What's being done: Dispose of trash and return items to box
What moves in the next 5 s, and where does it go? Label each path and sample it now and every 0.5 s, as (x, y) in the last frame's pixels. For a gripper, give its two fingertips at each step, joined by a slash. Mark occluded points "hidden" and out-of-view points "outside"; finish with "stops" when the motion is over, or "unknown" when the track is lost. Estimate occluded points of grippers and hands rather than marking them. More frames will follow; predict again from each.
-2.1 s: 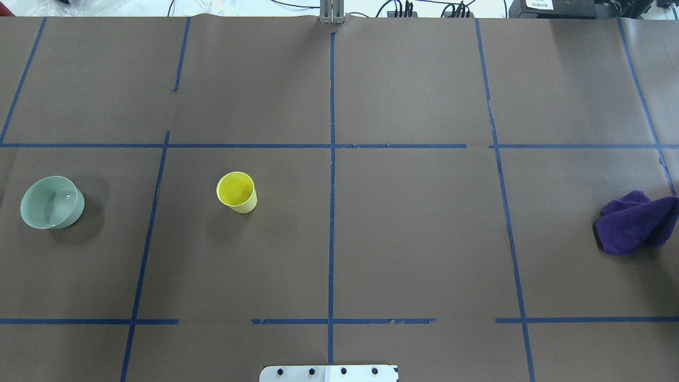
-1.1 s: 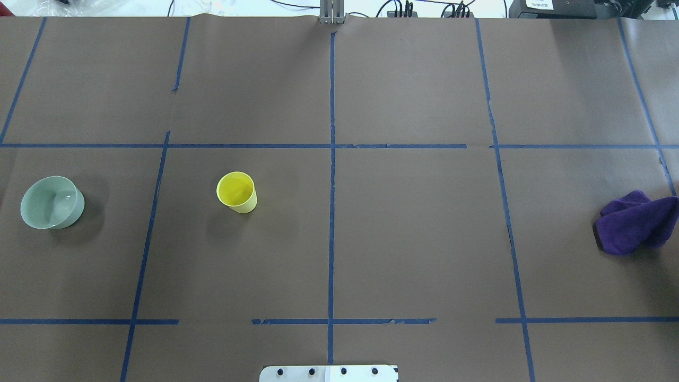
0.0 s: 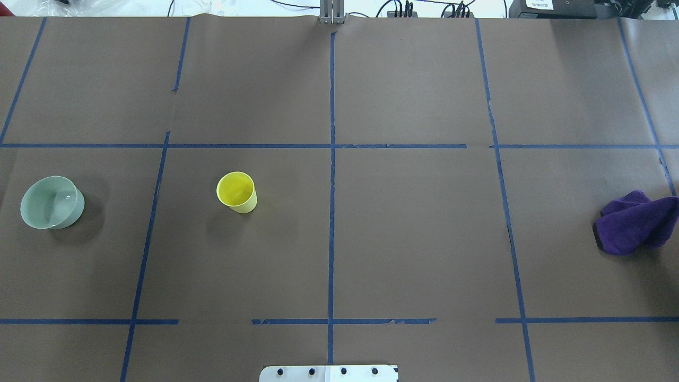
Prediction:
yellow cup: (237, 192) (237, 192) (237, 192) (237, 192) (237, 192) (237, 192) (237, 192) (237, 193) (239, 196) (210, 165) (97, 129)
robot's left gripper: outside (16, 171)/(52, 171) (132, 205)/(171, 195) (192, 196)/(234, 186) (196, 192)/(238, 183) (199, 194)/(237, 187) (206, 198)/(239, 191) (212, 206)/(241, 202) (228, 206)/(230, 206) (205, 176)/(206, 176) (82, 135)/(84, 135)
robot's right gripper: outside outside outside outside outside outside (678, 166)/outside (678, 165)/outside (678, 165)/outside (677, 166)/outside (669, 168)/outside

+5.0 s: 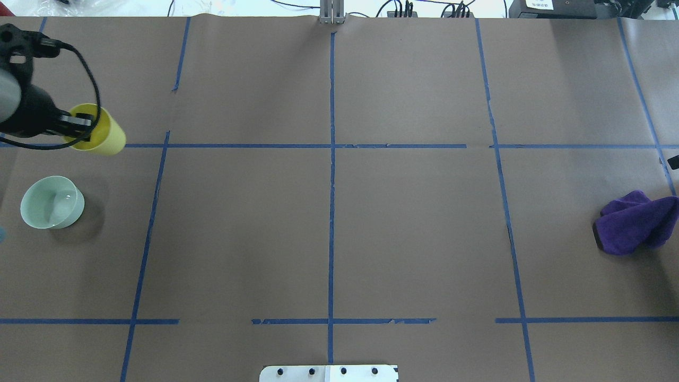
robot's left gripper: (84, 135)/(86, 135) outside outside outside outside outside outside outside outside outside outside
robot's right gripper: (669, 168)/outside (654, 167)/outside (652, 168)/outside (653, 171)/outside (653, 172)/outside (653, 172)/outside (653, 172)/outside (653, 172)/outside (648, 174)/outside (644, 196)/outside (640, 218)/(678, 212)

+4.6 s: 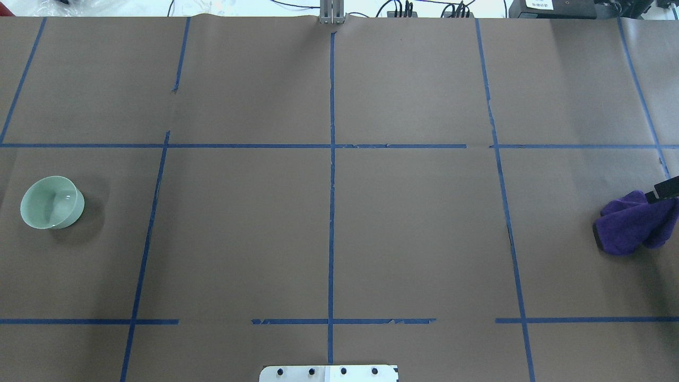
purple cloth: (635, 223) (632, 221) (629, 219) (635, 213) (664, 194) hidden hidden hidden hidden hidden hidden
robot's left gripper: outside outside outside outside outside outside/(3, 176) outside/(28, 181) (5, 192)/(46, 193) (39, 202)/(79, 202) (57, 198)/(94, 199) (67, 201)/(93, 202)
robot's right gripper: (646, 202)/outside (636, 218)/(673, 213) (635, 213)/(647, 211) (646, 198)/(649, 197) outside outside outside outside outside outside outside

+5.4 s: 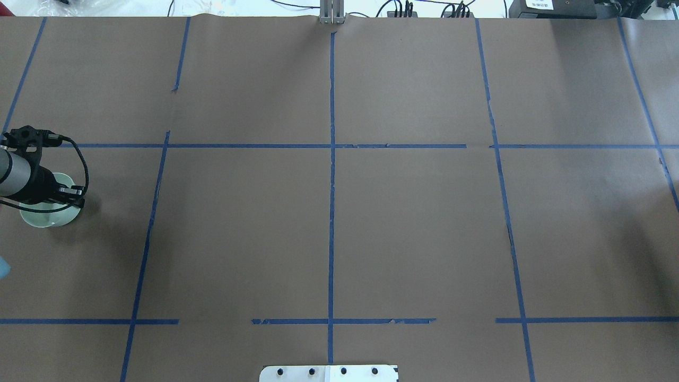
robot's left gripper: (80, 202)/(83, 203) (59, 188)/(61, 188) outside outside outside outside outside outside outside outside outside
robot's right gripper: outside outside outside outside (678, 141)/outside (676, 143)/outside (676, 143)/outside (677, 143)/outside outside outside outside

